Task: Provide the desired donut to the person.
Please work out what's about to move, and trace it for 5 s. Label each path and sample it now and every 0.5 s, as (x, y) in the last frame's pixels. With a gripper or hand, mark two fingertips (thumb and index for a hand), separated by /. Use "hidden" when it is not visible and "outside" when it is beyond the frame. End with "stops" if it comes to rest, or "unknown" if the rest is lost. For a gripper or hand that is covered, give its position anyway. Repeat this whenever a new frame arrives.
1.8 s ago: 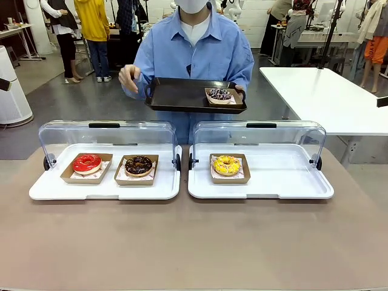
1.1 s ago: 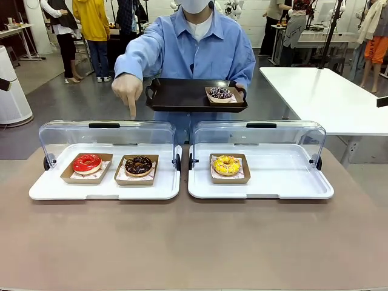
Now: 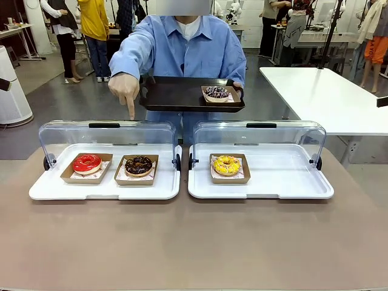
robot's left gripper: outside/(12, 88) (5, 107)/(19, 95) (35, 151)/(56, 134) (75, 180)/(90, 162) (89, 185)/(101, 166) (89, 186)/(101, 167) (91, 186)/(103, 167) (105, 189)/(117, 170) (110, 183)/(120, 165) (113, 187)/(122, 170) (114, 189)/(123, 171)

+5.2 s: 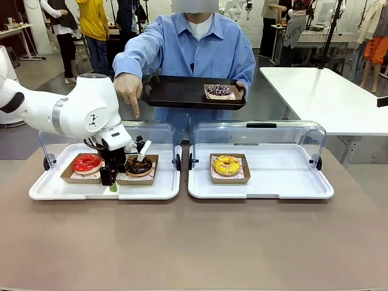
chocolate sprinkle donut in paper box: (137, 169) (137, 169) (137, 169) (137, 169) (139, 171) (142, 172) (143, 166) (143, 142) (147, 115) (149, 105) (149, 104)
black serving tray: (195, 92) (195, 92) (196, 93) (196, 95) (194, 94) (193, 94) (192, 94) (192, 94) (191, 93) (189, 95) (188, 101)
white-drizzled chocolate donut in paper box: (222, 93) (223, 93) (223, 94) (223, 95) (222, 95) (220, 94) (219, 94) (219, 94) (219, 93) (220, 95) (221, 102)
hand on the left: (139, 98)/(138, 118) (137, 94)/(137, 113) (141, 77)/(141, 91) (150, 80)/(144, 95) (151, 82)/(145, 96) (152, 84)/(146, 97) (152, 85)/(146, 97) (151, 85)/(146, 97) (150, 83)/(143, 95) (145, 84)/(138, 95) (140, 88)/(134, 100)
robot's left gripper: (113, 189)/(122, 172) (114, 190)/(122, 173) (118, 185)/(120, 181) (118, 185)/(120, 181) (119, 182)/(119, 182) (119, 185)/(119, 185) (119, 176)/(119, 175) (116, 154)/(116, 154) (122, 116)/(122, 115) stops

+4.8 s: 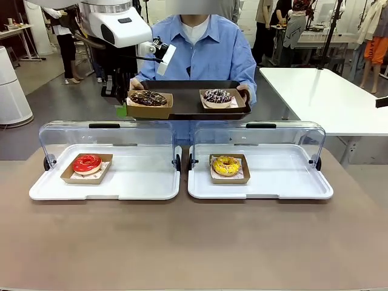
chocolate sprinkle donut in paper box: (149, 104) (149, 103) (150, 100) (152, 84) (151, 88) (151, 95) (149, 101) (148, 104) (147, 105) (145, 105) (149, 102)
black serving tray: (189, 100) (188, 103) (187, 106) (185, 105) (184, 104) (183, 103) (182, 104) (182, 105) (181, 106) (180, 106) (183, 103)
white-drizzled chocolate donut in paper box: (221, 100) (222, 104) (222, 107) (220, 106) (219, 104) (218, 103) (217, 105) (216, 105) (216, 106) (214, 106) (216, 102)
hand on the left: (141, 87)/(135, 99) (139, 88)/(132, 102) (136, 90)/(130, 105) (136, 94)/(129, 107) (136, 91)/(128, 105) (133, 91)/(127, 105) (132, 92)/(126, 106) (132, 93)/(125, 107) (133, 93)/(125, 107) (131, 93)/(123, 106) (134, 91)/(126, 105)
hand on the right: (237, 88)/(245, 101) (237, 92)/(245, 105) (237, 94)/(245, 107) (237, 94)/(244, 107) (235, 93)/(243, 105) (234, 92)/(242, 105) (234, 93)/(241, 106) (233, 92)/(241, 106) (232, 92)/(240, 106) (229, 92)/(238, 106) (228, 90)/(237, 102)
robot's left gripper: (123, 113)/(123, 113) (123, 113)/(123, 113) (124, 113)/(124, 113) (131, 88)/(131, 88) (132, 93)/(132, 93) (132, 101)/(132, 101) (130, 104)/(135, 96) (129, 103)/(136, 93) (128, 103)/(136, 91) (124, 103)/(133, 90) (78, 88)/(90, 72)

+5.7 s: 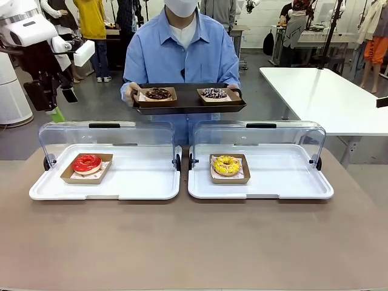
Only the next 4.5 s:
chocolate sprinkle donut in paper box: (156, 97) (200, 93) (244, 89) (281, 87) (307, 90) (329, 94) (335, 102) (341, 110) stops
black serving tray: (189, 99) (221, 93) (254, 86) (281, 84) (300, 86) (316, 90) (322, 97) (328, 105) stops
white-drizzled chocolate donut in paper box: (218, 96) (246, 88) (273, 80) (294, 76) (304, 78) (314, 81) (319, 89) (324, 96) stops
hand on the left: (139, 89)/(132, 104) (179, 87)/(179, 99) (218, 85)/(227, 94) (256, 86)/(267, 93) (293, 93)/(295, 98) (323, 100)/(320, 104) (331, 108)/(332, 113) (338, 115)/(343, 123) (333, 117)/(337, 123) (332, 118)/(335, 124)
hand on the right: (228, 87)/(237, 97) (239, 80)/(248, 87) (251, 73)/(260, 78) (264, 70)/(270, 73) (278, 73)/(278, 76) (292, 77)/(287, 80) (298, 84)/(297, 87) (304, 90)/(307, 93) stops
robot's left gripper: (62, 121)/(74, 103) (62, 121)/(75, 103) (62, 117)/(74, 100) (16, 71)/(33, 56) outside outside outside stops

